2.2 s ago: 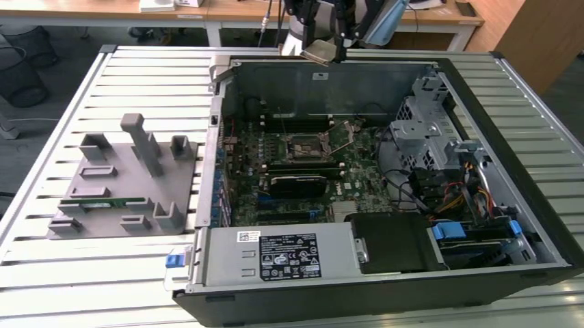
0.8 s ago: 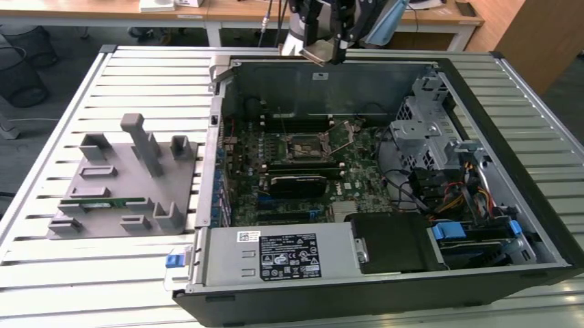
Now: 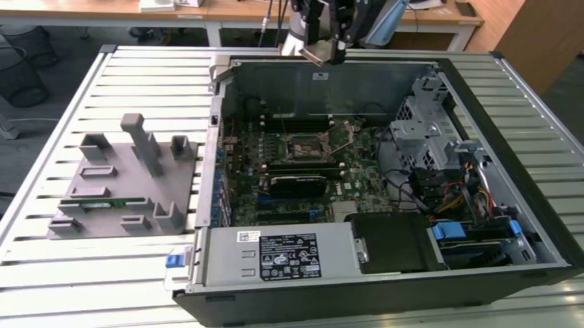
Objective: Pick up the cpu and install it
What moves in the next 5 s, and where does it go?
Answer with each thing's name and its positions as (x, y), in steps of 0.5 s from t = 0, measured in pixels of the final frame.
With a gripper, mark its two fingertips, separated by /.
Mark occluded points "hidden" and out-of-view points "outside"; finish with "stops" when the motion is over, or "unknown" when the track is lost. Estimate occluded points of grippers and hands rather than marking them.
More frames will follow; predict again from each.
gripper: (334, 68)/(312, 54) (333, 68)/(313, 54) (332, 69)/(313, 54) (332, 69)/(314, 53) (330, 70)/(315, 53) (329, 70)/(316, 53) (328, 71)/(316, 54) (327, 71)/(317, 54) stops

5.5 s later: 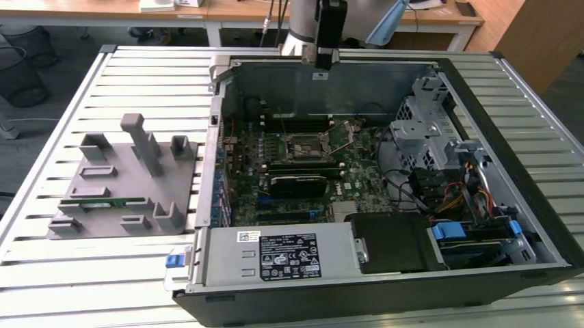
square silver CPU: (320, 54) (320, 55) (320, 57) (319, 60) (319, 64) (319, 68) (319, 73) (318, 77) (317, 81) (316, 83) (316, 86)
gripper: (321, 73)/(321, 56) (320, 74)/(322, 56) (319, 75)/(322, 58) (320, 78)/(320, 61) (321, 82)/(319, 64) (322, 85)/(317, 68) (321, 90)/(316, 72) (320, 94)/(316, 77) (320, 98)/(315, 80) stops

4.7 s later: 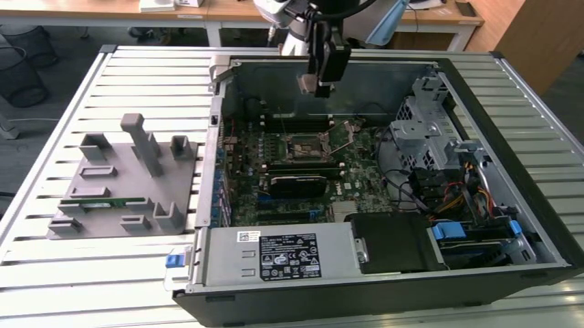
square silver CPU: (316, 84) (315, 88) (315, 92) (314, 95) (314, 98) (313, 101) (312, 104) (312, 107) (312, 109) (311, 111) (311, 113)
gripper: (320, 100)/(314, 83) (320, 103)/(313, 86) (319, 108)/(313, 90) (319, 111)/(312, 93) (318, 113)/(311, 96) (317, 117)/(311, 99) (316, 120)/(310, 103) (315, 122)/(310, 105) (315, 124)/(310, 107) stops

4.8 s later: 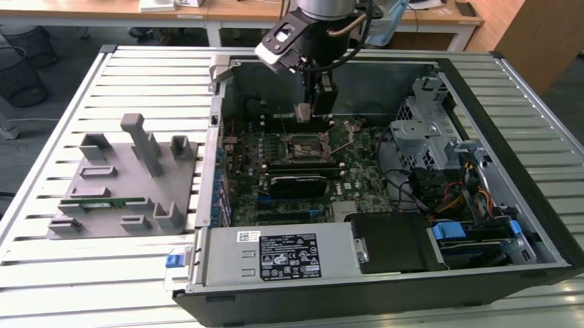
square silver CPU: (311, 112) (311, 115) (310, 118) (310, 121) (310, 123) (310, 125) (310, 127) (309, 129) (309, 131) stops
gripper: (314, 127)/(309, 110) (313, 130)/(309, 113) (312, 132)/(308, 116) (312, 134)/(308, 117) (312, 137)/(308, 120) (312, 139)/(308, 123) (312, 140)/(308, 123) (311, 143)/(307, 126) (311, 145)/(307, 129) stops

